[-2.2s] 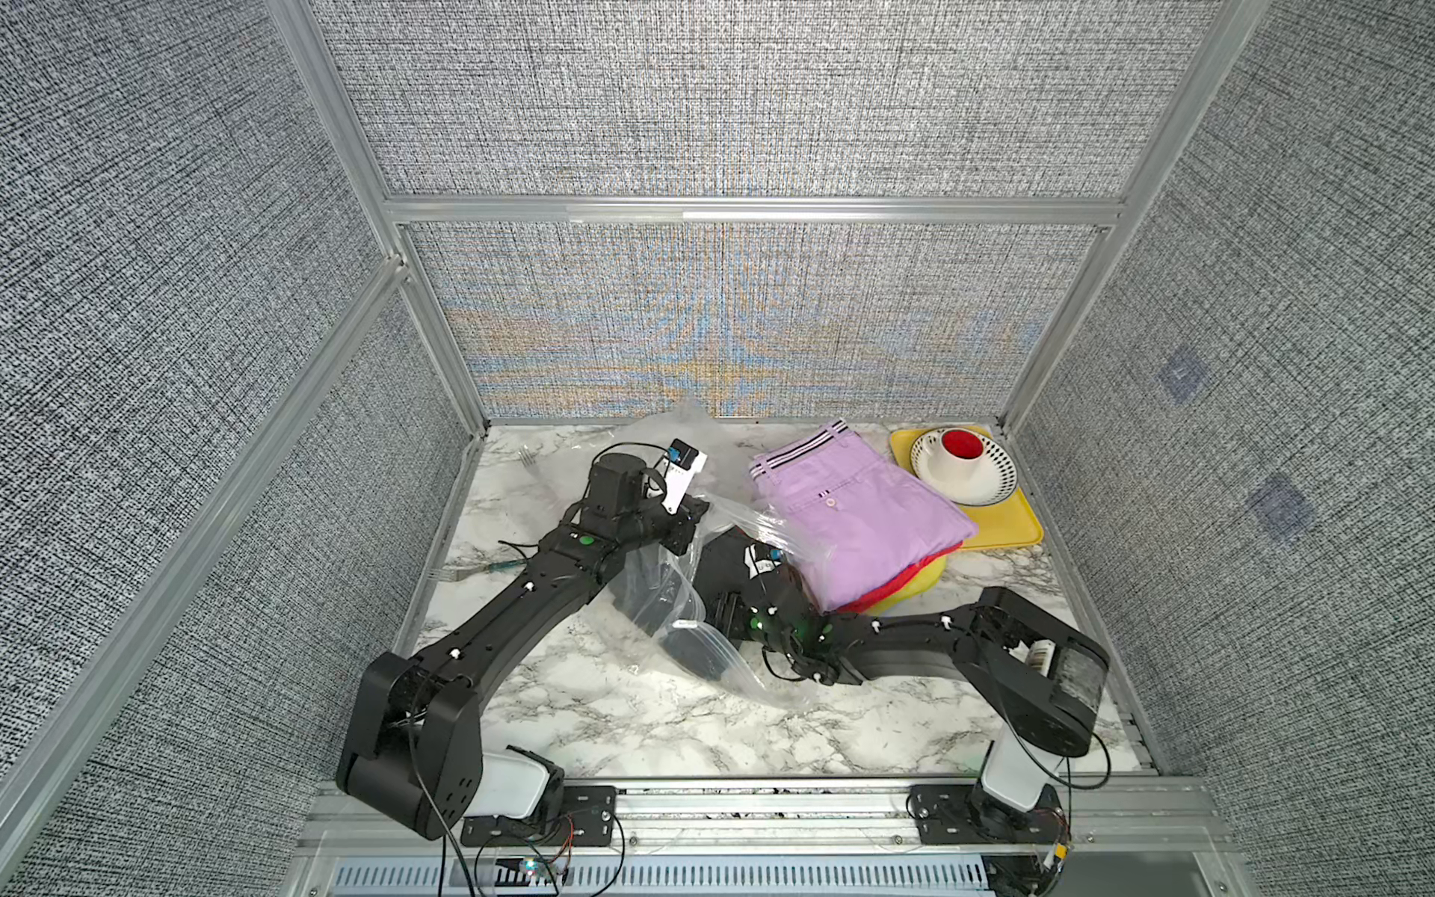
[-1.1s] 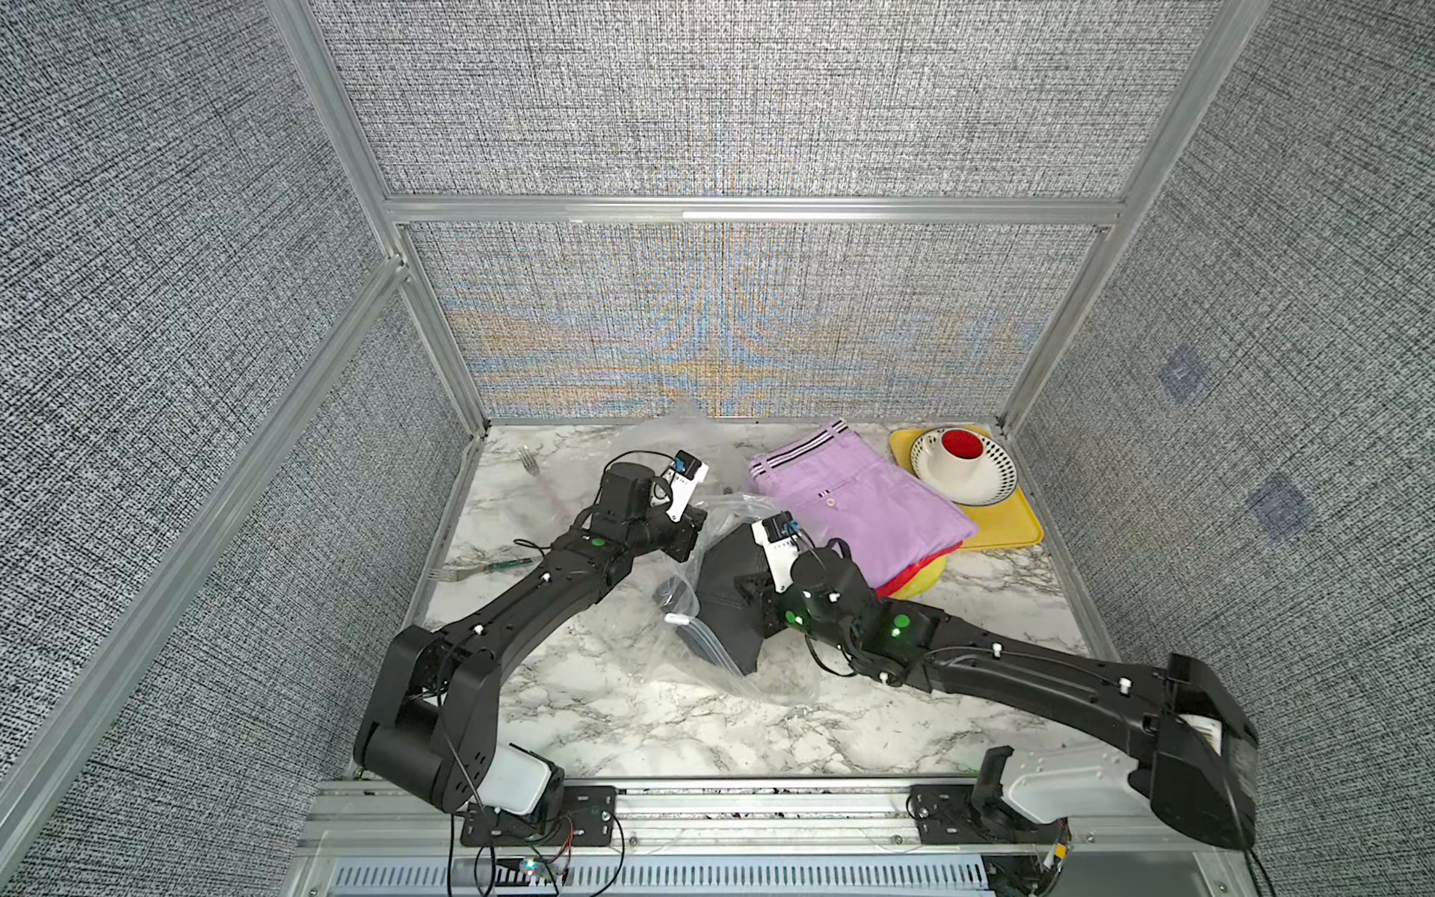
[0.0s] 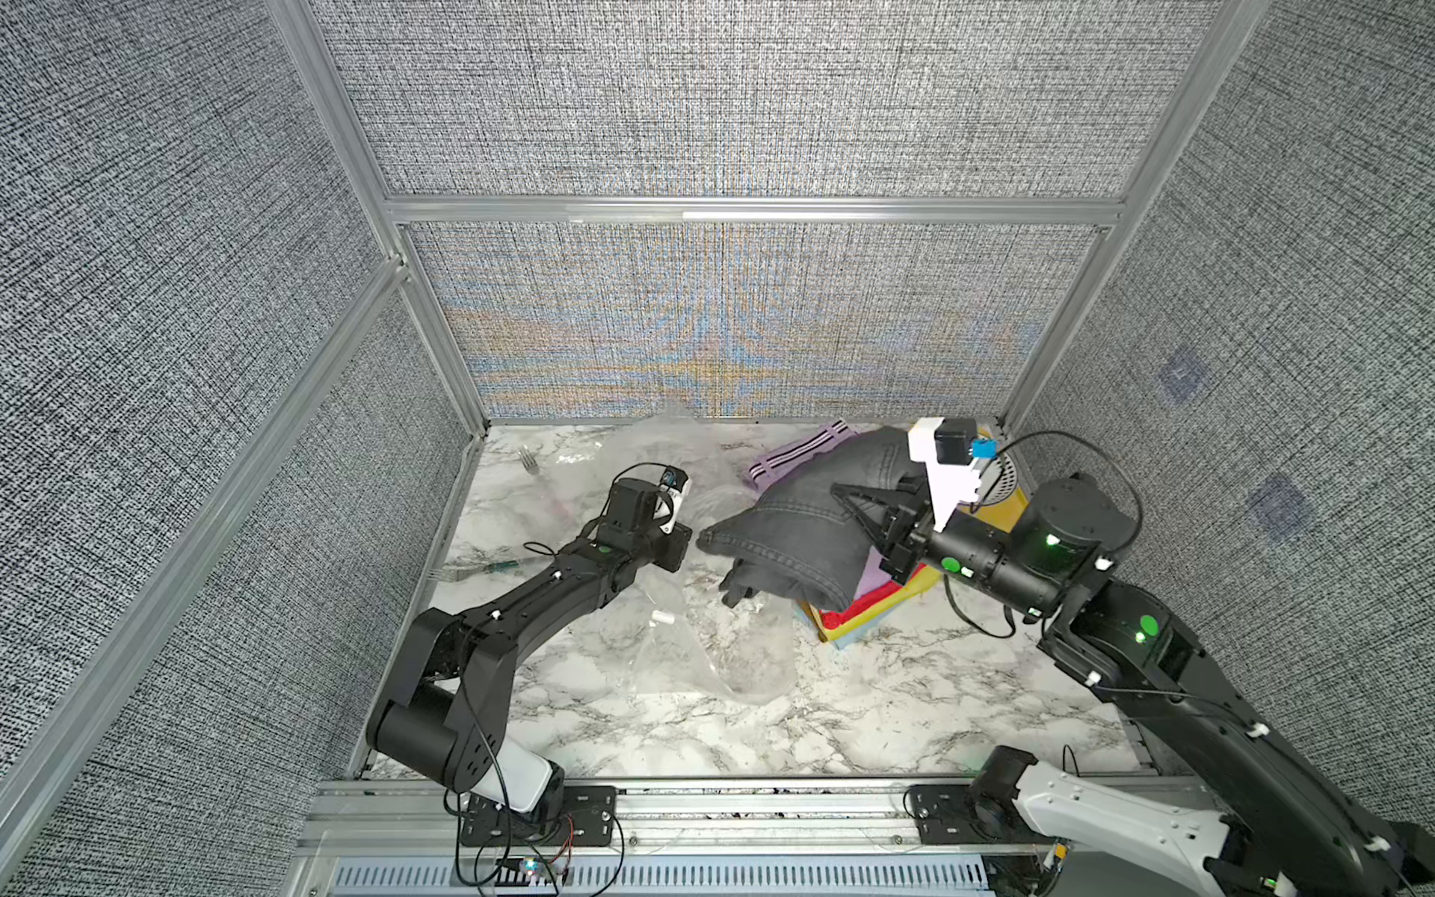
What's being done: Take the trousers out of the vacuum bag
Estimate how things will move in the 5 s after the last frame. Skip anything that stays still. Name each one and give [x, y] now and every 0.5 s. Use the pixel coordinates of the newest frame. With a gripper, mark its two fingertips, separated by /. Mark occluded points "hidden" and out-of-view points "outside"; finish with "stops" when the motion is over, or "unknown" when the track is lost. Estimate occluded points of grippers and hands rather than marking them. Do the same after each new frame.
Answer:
dark grey trousers: [812, 527] [859, 462] [849, 428] [841, 409] [838, 410] [838, 419] [836, 431] [841, 473] [845, 491] [843, 500] [845, 505]
clear plastic vacuum bag: [682, 567] [668, 574] [649, 572] [641, 572] stops
robot's left gripper: [681, 530]/[682, 530] [667, 546]/[668, 546] [628, 542]/[629, 542] [619, 544]/[620, 544] [617, 544]/[618, 544] [617, 544]/[618, 544] [617, 542]/[618, 543] [618, 539]/[618, 539] [620, 535]/[621, 536] stops
robot's right gripper: [836, 483]/[839, 479] [884, 422]/[888, 419] [871, 388]/[875, 387] [859, 377]/[861, 376] [859, 379]/[861, 378] [863, 362]/[865, 361] [860, 400]/[862, 399] [873, 461]/[874, 460] [878, 500]/[880, 501] [874, 517]/[877, 518] [883, 535]/[890, 539]

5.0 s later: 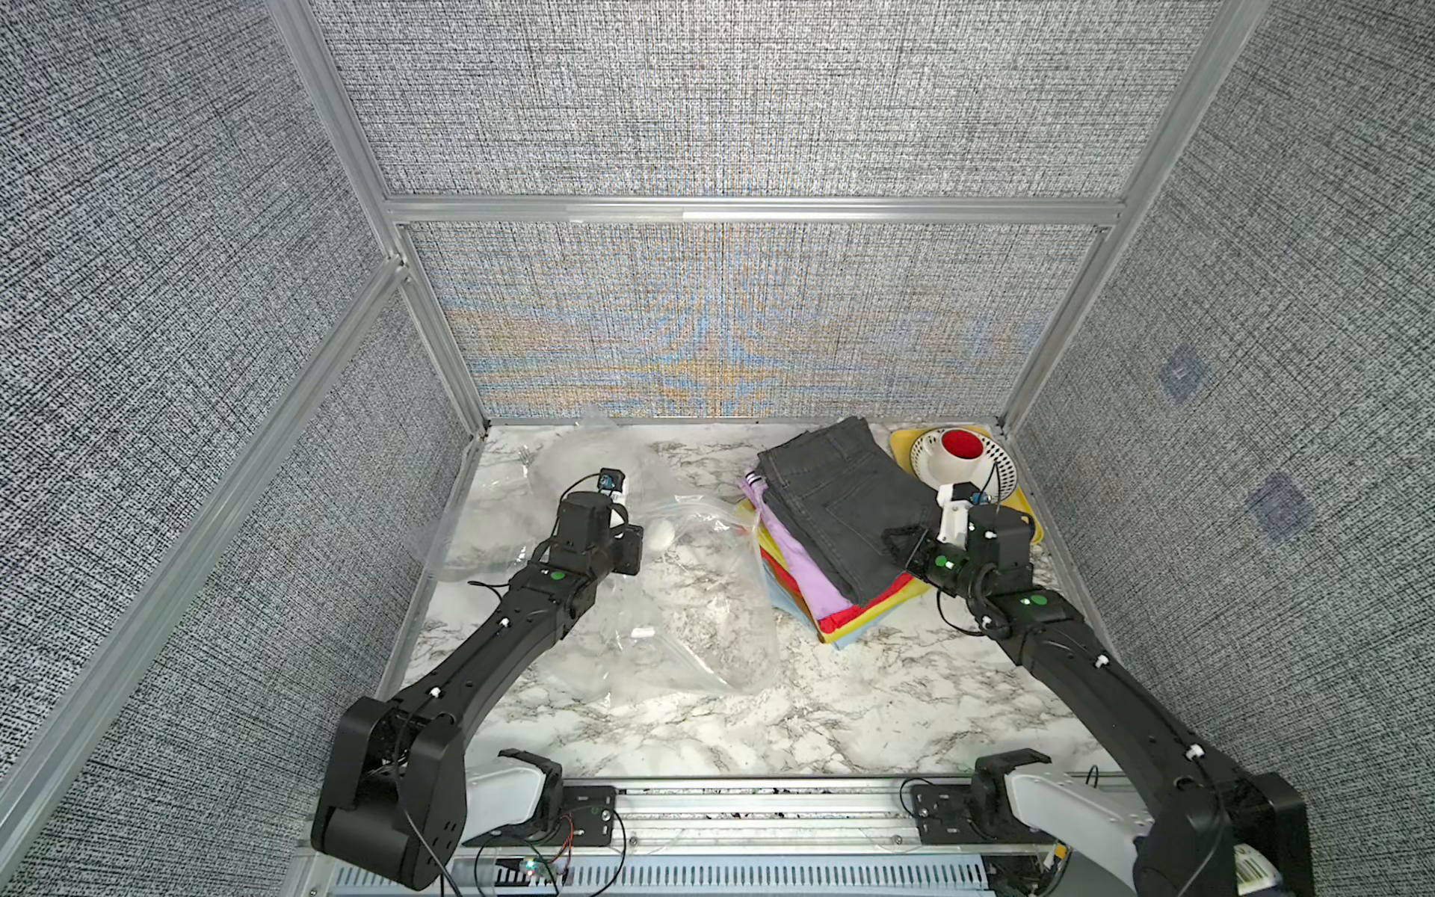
dark grey trousers: [845, 505] [848, 505] [848, 505] [848, 505] [848, 505] [848, 505] [848, 505] [848, 505] [845, 506] [825, 513] [793, 517]
clear plastic vacuum bag: [635, 563] [646, 536] [642, 519] [641, 523] [634, 539] [631, 546] [637, 552] [637, 552] [636, 552] [626, 555] [599, 560]
stack of colourful folded clothes: [845, 540] [845, 540] [845, 540] [845, 540] [845, 540] [845, 540] [845, 540] [845, 540] [843, 542] [825, 549] [798, 555]
robot's left gripper: [627, 529]/[628, 529] [633, 485]/[634, 485] [615, 457]/[616, 457] [607, 475]/[608, 475] [640, 498]/[641, 499] [645, 515]/[664, 531] [679, 487]/[705, 509] [672, 444]/[706, 461] [660, 428]/[700, 442] [642, 439]/[684, 451] [631, 443]/[674, 455]
robot's right gripper: [883, 535]/[890, 539] [933, 517]/[962, 526] [913, 500]/[938, 506] [906, 497]/[935, 502] [906, 494]/[937, 498] [904, 490]/[935, 493] [907, 491]/[938, 494] [915, 475]/[950, 481] [898, 490]/[933, 498] [867, 511]/[897, 526] [830, 521]/[857, 541]

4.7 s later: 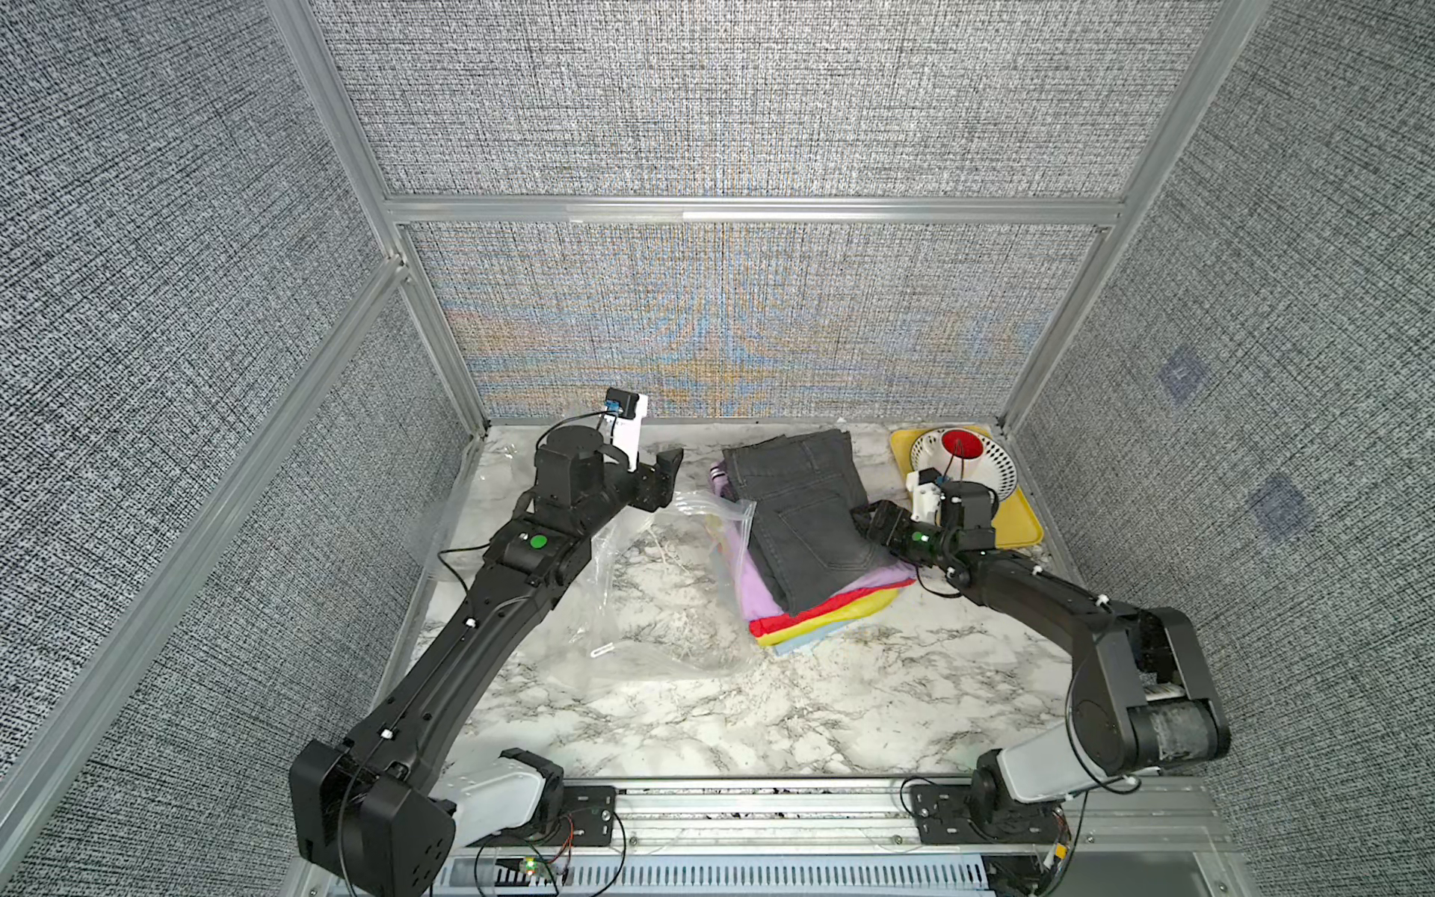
robot's left gripper: [639, 441]/[682, 453] [619, 444]/[665, 456] [540, 457]/[593, 460] [525, 502]/[577, 498] [528, 523]/[583, 519] [544, 541]/[598, 542] stops
robot's right gripper: [847, 517]/[874, 535] [838, 509]/[870, 527] [894, 445]/[943, 457] [904, 493]/[955, 500] [911, 510]/[965, 514] [915, 537]/[970, 540] stops

